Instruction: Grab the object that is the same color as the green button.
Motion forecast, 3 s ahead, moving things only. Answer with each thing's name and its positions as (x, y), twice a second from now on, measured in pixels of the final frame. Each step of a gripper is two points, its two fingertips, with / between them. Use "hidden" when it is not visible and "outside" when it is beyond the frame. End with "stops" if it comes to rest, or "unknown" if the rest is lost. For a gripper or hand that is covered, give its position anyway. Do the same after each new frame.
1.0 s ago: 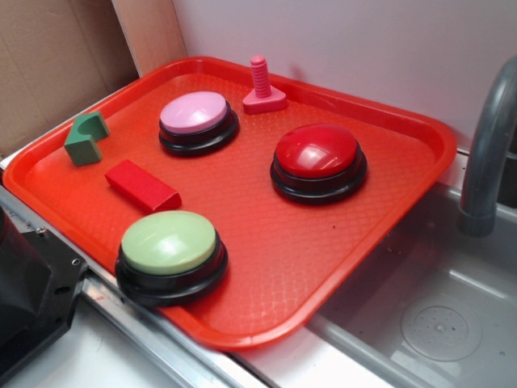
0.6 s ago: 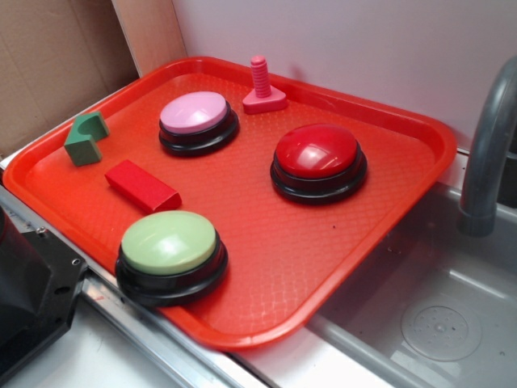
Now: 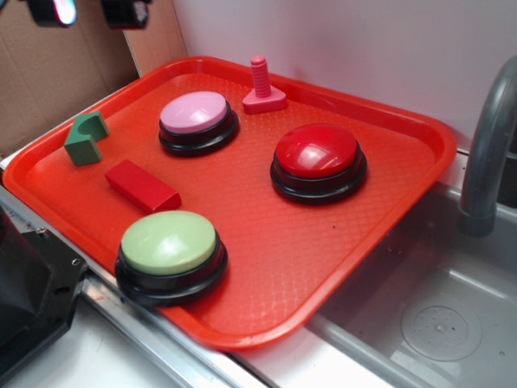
green arch block: (86, 138) (86, 138) (86, 138) (88, 139) (90, 140) (106, 101) (146, 61)
robot's right gripper: (52, 29)/(113, 30) (39, 76)/(95, 62) (70, 110)/(123, 100) (58, 135)/(109, 125) (79, 157)/(111, 151) (95, 128)/(119, 126) (143, 74)/(167, 78)

